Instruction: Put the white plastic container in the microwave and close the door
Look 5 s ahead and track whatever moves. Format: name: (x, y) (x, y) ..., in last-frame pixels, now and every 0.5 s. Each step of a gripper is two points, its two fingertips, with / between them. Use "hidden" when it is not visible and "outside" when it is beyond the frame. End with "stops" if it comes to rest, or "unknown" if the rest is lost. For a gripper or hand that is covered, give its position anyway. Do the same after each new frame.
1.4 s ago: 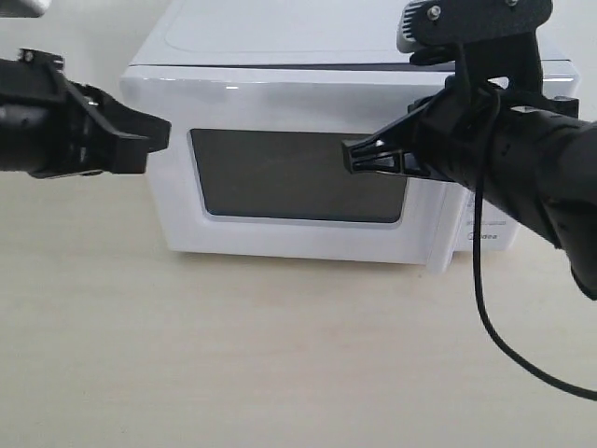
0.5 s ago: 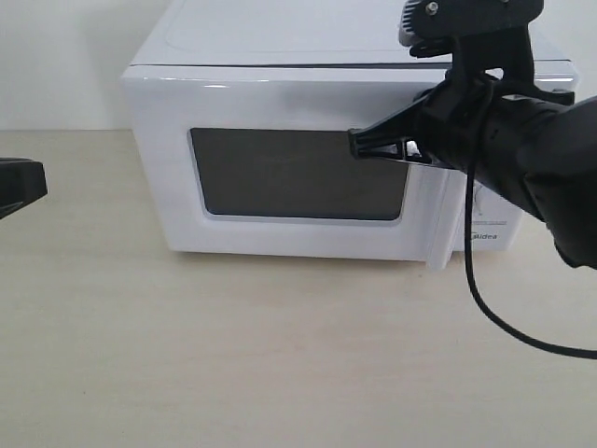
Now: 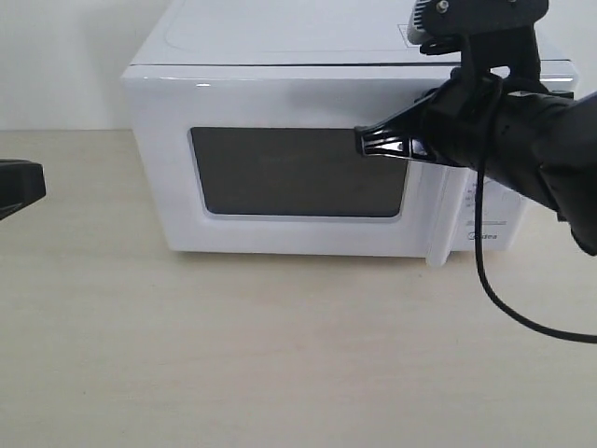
robot's right gripper: (426, 107)/(426, 107) (430, 108)/(430, 108) (413, 139)/(413, 139) (411, 142)/(411, 142) (415, 138)/(415, 138) outside outside outside outside outside outside

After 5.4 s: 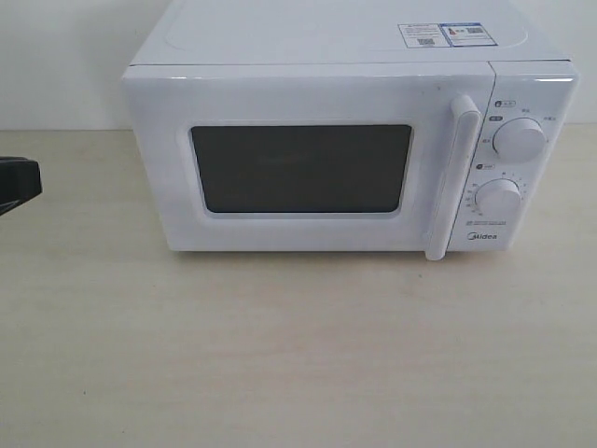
robot's left gripper: (35, 174)/(39, 175) (35, 174)/(39, 175) (35, 173)/(39, 175) (35, 173)/(39, 175) (35, 173)/(39, 175) (35, 173)/(39, 175) outside outside outside outside outside

